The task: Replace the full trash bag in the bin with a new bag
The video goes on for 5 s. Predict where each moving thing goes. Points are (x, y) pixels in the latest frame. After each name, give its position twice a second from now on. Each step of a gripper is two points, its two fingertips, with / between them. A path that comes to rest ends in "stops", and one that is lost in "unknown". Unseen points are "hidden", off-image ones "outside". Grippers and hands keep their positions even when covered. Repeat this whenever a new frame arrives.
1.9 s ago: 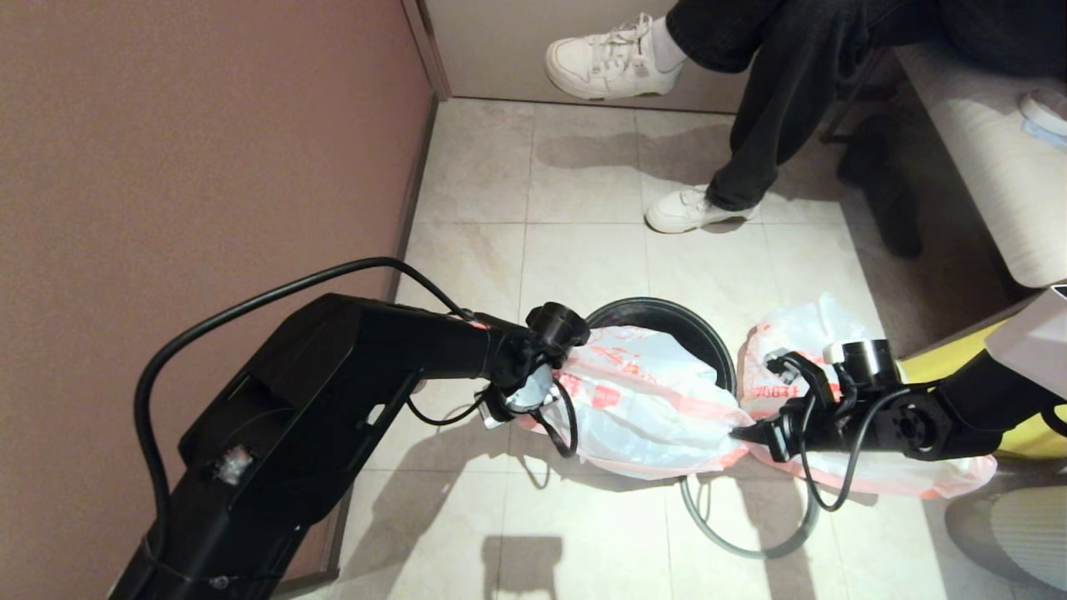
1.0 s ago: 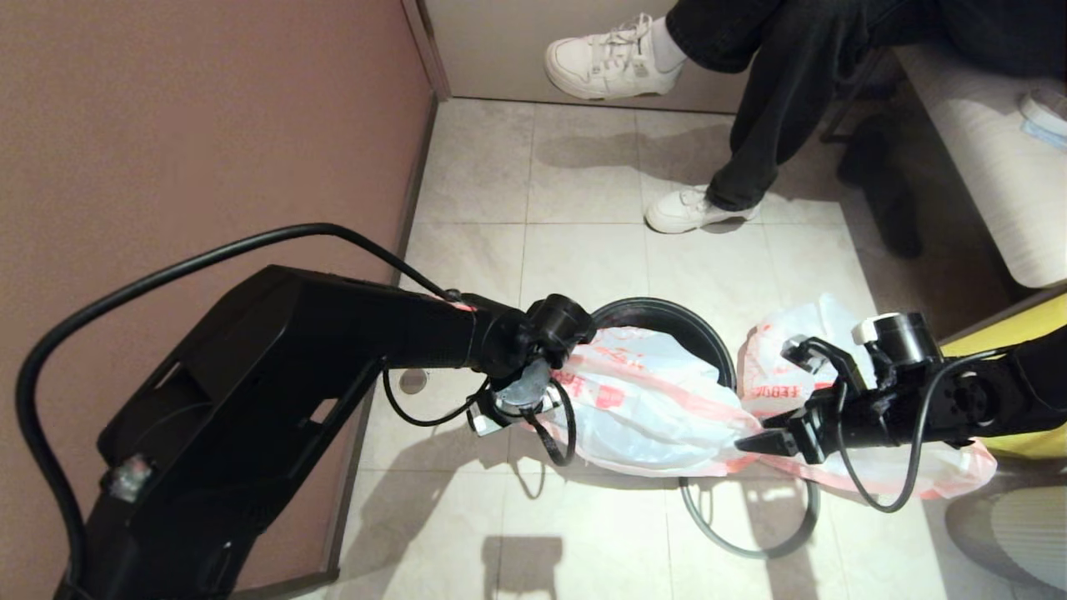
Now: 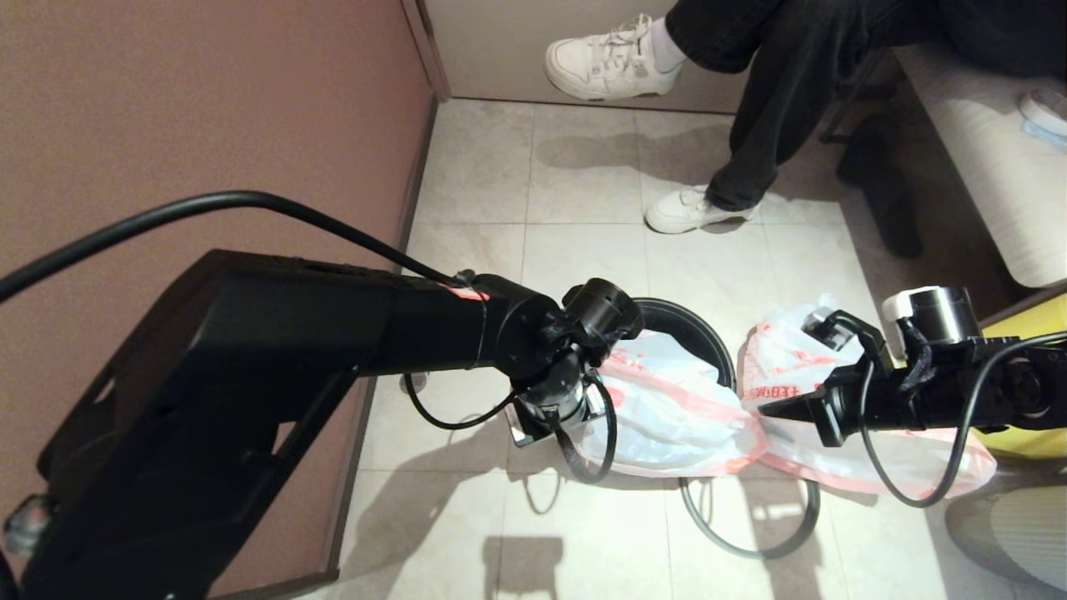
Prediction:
white plastic bag with red trim: (645, 407) (646, 408) (648, 409) (648, 410) (647, 408) (647, 411) (649, 420) (639, 417) (630, 415) stops
robot's left gripper: (560, 419)/(562, 419) (597, 442)/(598, 441) (596, 441)/(608, 436) (572, 440)/(618, 419) (564, 435)/(622, 409) (561, 440)/(612, 419) (588, 425)/(592, 424) (584, 423)/(589, 421) (561, 408)/(565, 406) (555, 404)/(559, 402) (567, 402)/(571, 400)
robot's right gripper: (762, 408)/(763, 408) (768, 402)/(769, 401) (770, 398)/(770, 398) (771, 408)/(772, 407) (770, 397)/(771, 396) (771, 396)/(771, 396) (770, 397)/(770, 396) (758, 394)/(759, 394) (731, 438)/(732, 437) (743, 481)/(744, 481) (712, 479)/(713, 479)

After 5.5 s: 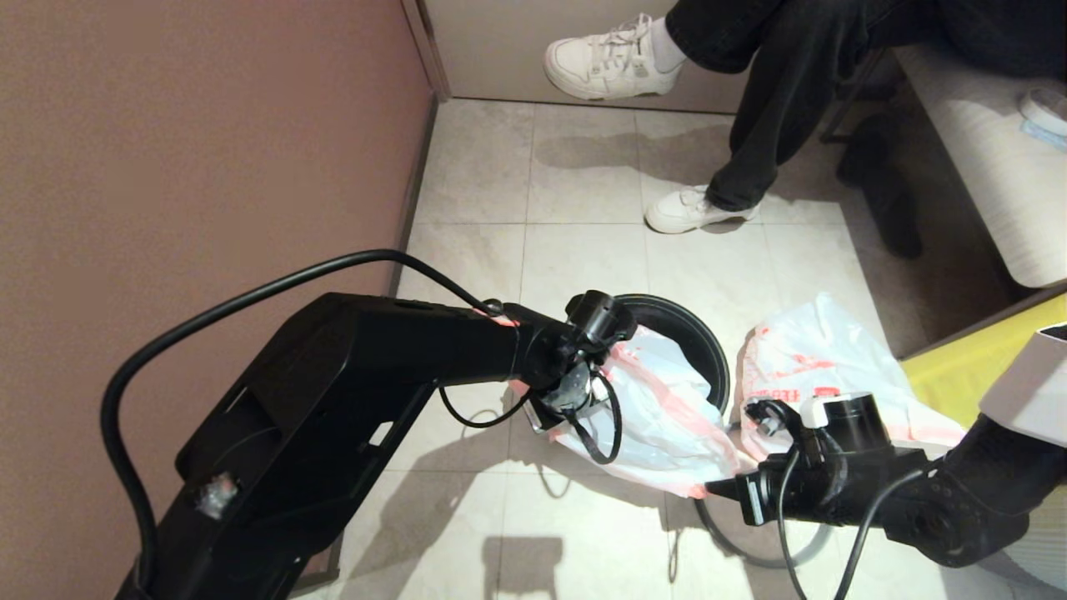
white plastic bag with red trim: (627, 412) (628, 409) (631, 411) (636, 418) (647, 431) (645, 426) stops
black round trash bin: (640, 380) (643, 380) (647, 383) (645, 396) (644, 413) stops
robot's left gripper: (567, 404)/(572, 402) (572, 410)/(576, 408) (580, 415)/(584, 413) (579, 444)/(584, 443) (583, 451)/(587, 450) (576, 439)/(581, 438) (572, 434)/(576, 432) (572, 434)/(577, 432) (576, 435)/(581, 434) (575, 439)/(580, 437) (573, 444)/(578, 442)
robot's right gripper: (710, 486)/(711, 486) (723, 445)/(724, 444) (715, 439)/(716, 439) (736, 407)/(737, 407) (741, 390)/(742, 390) (760, 372)/(761, 372) (795, 397)/(796, 397) (750, 433)/(752, 433) (723, 442)/(724, 442) (727, 382)/(728, 382) (734, 369)/(735, 369)

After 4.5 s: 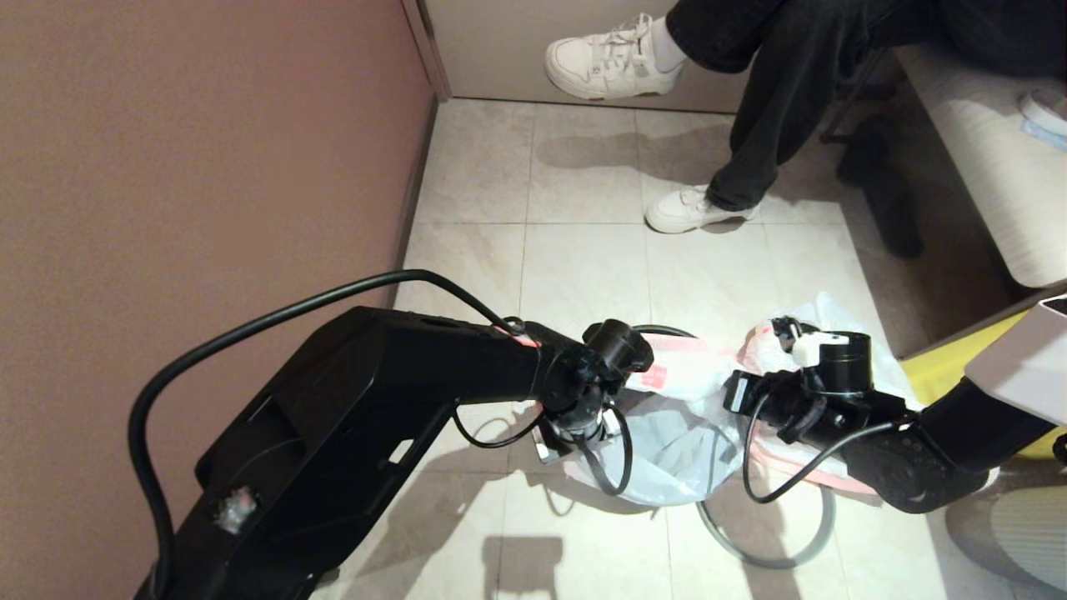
white plastic bag with red trim: (645, 422) (645, 420) (645, 423) (644, 424) (652, 430) (656, 440) (654, 434) (649, 410) (641, 395) (631, 378) (630, 375)
black round trash bin: (642, 410) (640, 412) (640, 415) (639, 419) (652, 427) (658, 436) (656, 432) (653, 409) (643, 393) (633, 378) (630, 376)
robot's left gripper: (575, 440)/(579, 438) (573, 444)/(577, 442) (571, 448)/(576, 446) (575, 452)/(579, 451) (584, 455)/(588, 453) (579, 453)/(584, 451) (572, 441)/(576, 439) (574, 428)/(578, 426) (568, 413)/(572, 411) (561, 400)/(566, 398) (541, 398)/(578, 377)
robot's right gripper: (728, 380)/(729, 380) (736, 366)/(737, 367) (736, 364)/(737, 365) (721, 368)/(722, 368) (697, 348)/(698, 348) (684, 365)/(685, 365) (693, 372)/(694, 372) (715, 328)/(716, 328) (742, 321)/(743, 321) (752, 323)/(753, 324) (756, 350)/(757, 350)

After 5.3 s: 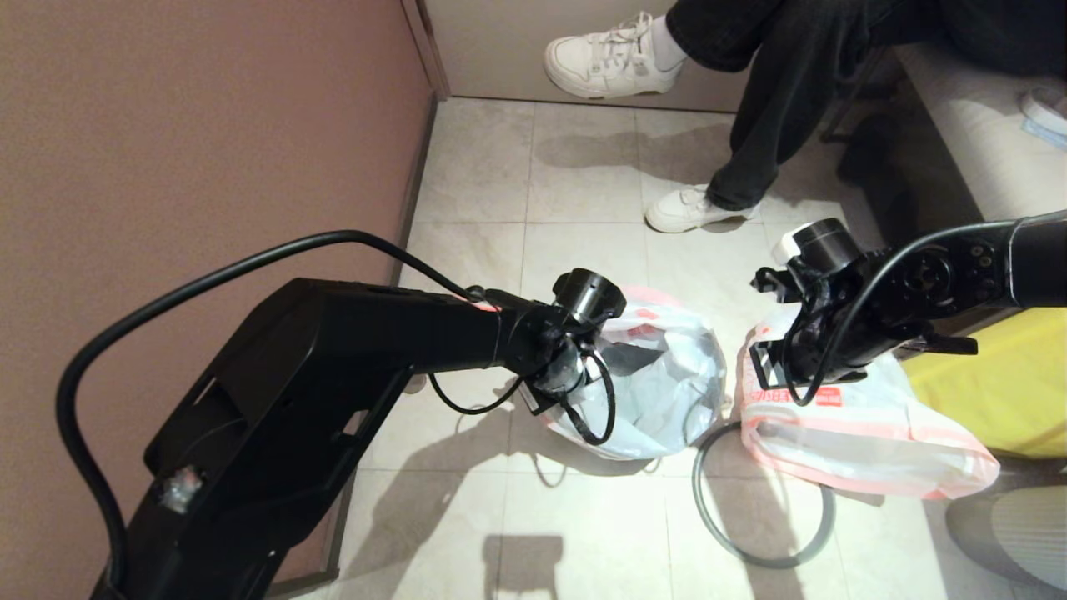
white plastic bag with red trim: (629, 373) (627, 373) (627, 373) (627, 373) (627, 373) (627, 373) (621, 388) (616, 403) stops
black round trash bin: (629, 375) (629, 375) (629, 375) (629, 375) (629, 375) (629, 375) (624, 390) (621, 405) stops
robot's left gripper: (542, 394)/(589, 368) (542, 372)/(602, 346) (543, 327)/(611, 325) (559, 300)/(604, 295) (582, 294)/(583, 294) (582, 296)/(583, 296) (582, 295)/(583, 295) (590, 305)/(591, 305) (588, 330)/(589, 330) (577, 355)/(578, 355) (552, 356)/(554, 356)
robot's right gripper: (770, 379)/(772, 379) (742, 412)/(744, 412) (733, 412)/(734, 412) (706, 408)/(750, 417) (684, 402)/(746, 415) (668, 403)/(731, 421) (692, 421)/(707, 425) (711, 412)/(719, 413) (711, 410)/(720, 411) (710, 414)/(719, 414) (716, 417)/(725, 418)

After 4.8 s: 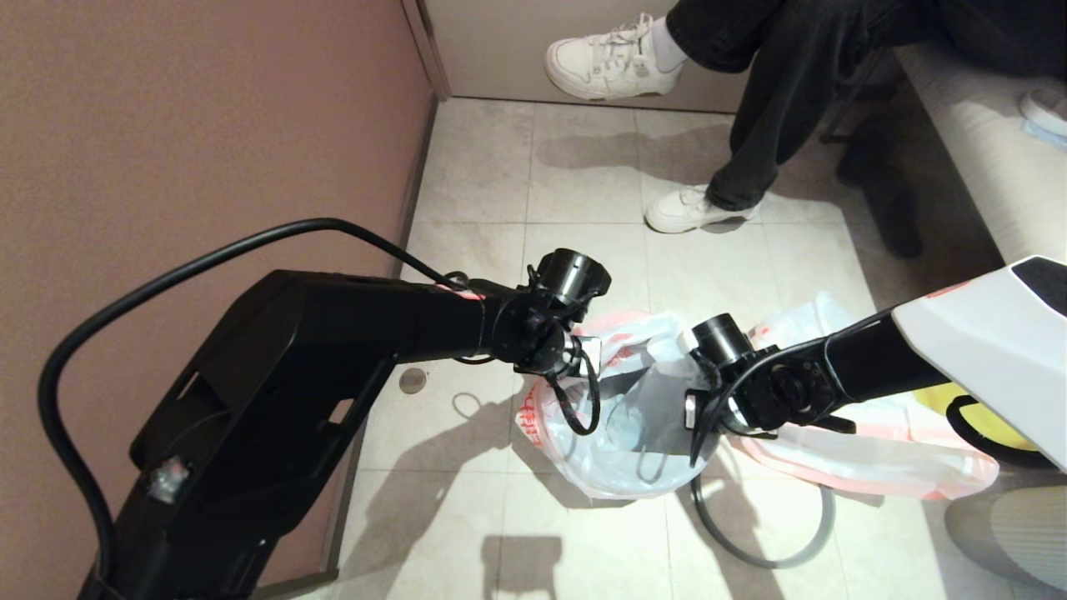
robot's left gripper: (564, 358)/(565, 358) (533, 341)/(534, 341) (536, 355)/(538, 355) (527, 407)/(528, 407) (513, 427)/(514, 427) (527, 414)/(528, 414) (525, 440)/(526, 440) (561, 416)/(562, 416) (580, 436)/(582, 436) (576, 458)/(577, 458) (571, 475)/(572, 475)

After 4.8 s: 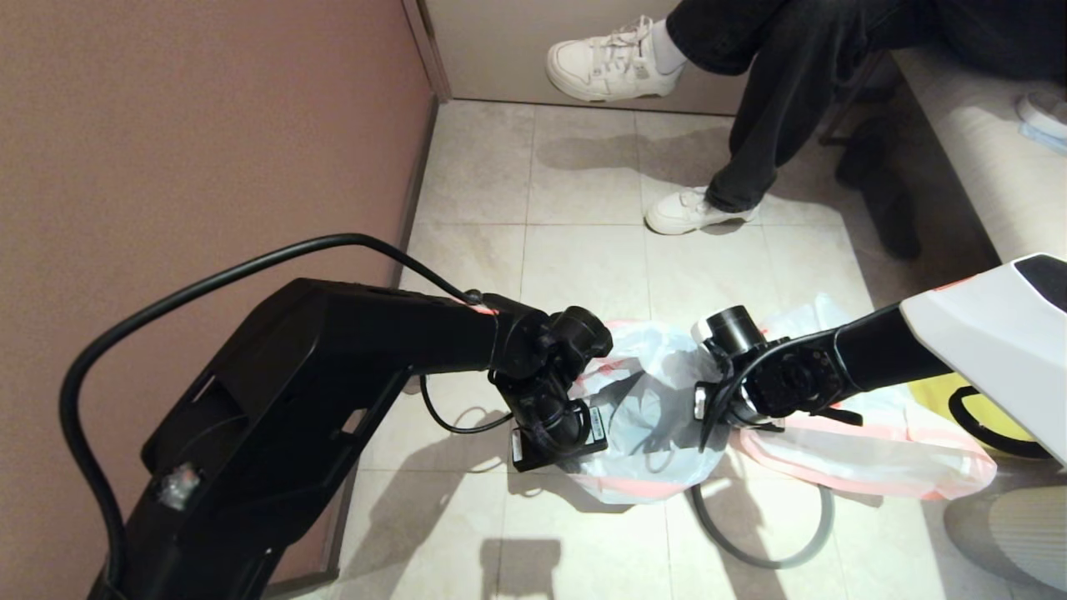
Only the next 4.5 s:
white plastic bag with red trim: (630, 412) (628, 412) (626, 410) (623, 408) (621, 407) (612, 400) (595, 385) (577, 370) stops
black round trash bin: (632, 408) (632, 408) (632, 408) (632, 408) (629, 407) (619, 400) (601, 385) (584, 370) stops
robot's left gripper: (573, 468)/(574, 468) (561, 490)/(562, 490) (540, 476)/(541, 476) (534, 448)/(536, 448) (533, 402)/(535, 401) (532, 384)/(533, 384) (538, 348)/(539, 348) (533, 335)/(534, 335) (534, 330)/(535, 330) (534, 353)/(536, 352)
robot's right gripper: (727, 412)/(736, 413) (727, 411)/(735, 413) (727, 412)/(735, 413) (728, 411)/(736, 412) (722, 413)/(730, 414) (697, 399)/(705, 400) (674, 383)/(681, 384) (655, 356)/(663, 357) (627, 352)/(661, 355) (646, 361)/(704, 367)

